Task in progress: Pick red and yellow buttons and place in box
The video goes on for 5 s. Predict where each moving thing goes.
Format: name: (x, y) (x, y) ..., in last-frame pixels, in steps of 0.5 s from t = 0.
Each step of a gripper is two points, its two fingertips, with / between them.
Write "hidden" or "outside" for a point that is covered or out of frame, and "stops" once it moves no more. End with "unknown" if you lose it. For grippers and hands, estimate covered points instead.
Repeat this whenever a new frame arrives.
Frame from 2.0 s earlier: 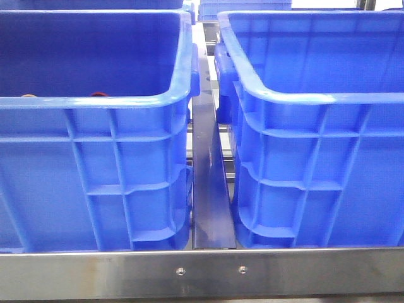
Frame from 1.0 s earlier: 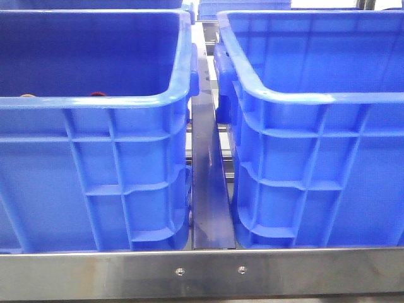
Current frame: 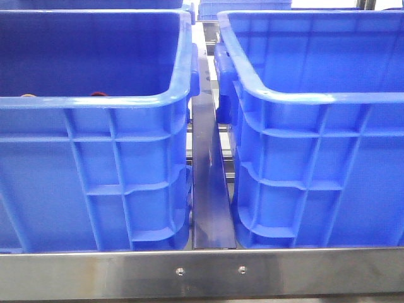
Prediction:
yellow push button: (19, 120) (19, 120) hidden (19, 120) (18, 87) hidden (62, 1) (180, 32) (211, 43) stops
left gripper: outside (0, 85)/(11, 85) (0, 117)/(37, 115) (0, 126)/(26, 123) (0, 95)/(22, 92) outside outside (203, 49)/(180, 52) stops

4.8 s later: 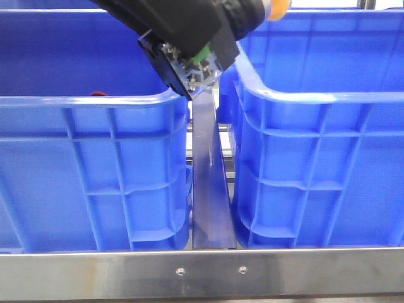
yellow push button: (211, 44) (211, 44) (211, 44) (211, 44) (209, 42) (250, 9) (313, 16) (361, 57) (344, 83) (331, 95) (328, 98)
left gripper: (205, 52)/(182, 54) (205, 52)/(182, 54) (205, 52)/(182, 54) (205, 52)/(182, 54) (213, 55)/(172, 50) (211, 57)/(162, 48) (210, 57)/(160, 48) (210, 57)/(160, 48) (211, 55)/(161, 46) (213, 53)/(163, 45) (213, 52)/(163, 44)
right gripper: outside outside outside (275, 32)/(275, 0) (269, 25)/(269, 0) outside outside (361, 35)/(389, 42) (340, 64)/(368, 71) (323, 80)/(357, 84) (318, 64)/(362, 69)

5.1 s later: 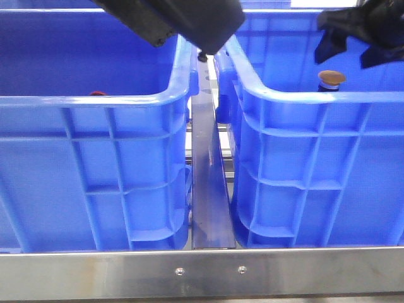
red push button: (90, 117) (90, 117) (90, 117) (90, 117) (90, 117) hidden (90, 117) (84, 69) (94, 9) (153, 23) (205, 35)
left gripper: (213, 52)/(163, 44) (208, 53)/(159, 41) (159, 43)/(137, 31) (18, 8)/(76, 4) (27, 81)/(88, 80) (51, 120)/(105, 118) (65, 121)/(97, 119) outside outside outside (210, 38)/(188, 37)

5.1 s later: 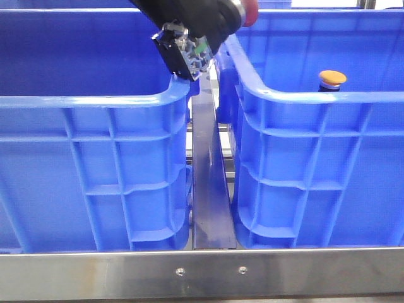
red push button: (205, 35) (205, 35) (204, 34) (215, 27) (273, 18) (345, 51) (402, 79) (399, 90) (396, 98) stops
left gripper: (210, 38)/(188, 37) (210, 38)/(188, 37) (210, 37)/(188, 36) (210, 36)/(184, 35) (213, 35)/(165, 39) (213, 35)/(165, 39) (213, 35)/(165, 39) (213, 35)/(165, 39) (214, 34)/(166, 38) (217, 30)/(168, 34) outside
right gripper: outside outside (245, 33)/(247, 0) (253, 19)/(254, 0) (306, 6)/(306, 6) (359, 32)/(361, 36) (399, 56)/(403, 62) (388, 69)/(403, 75) (379, 69)/(403, 74) (380, 27)/(403, 32) outside

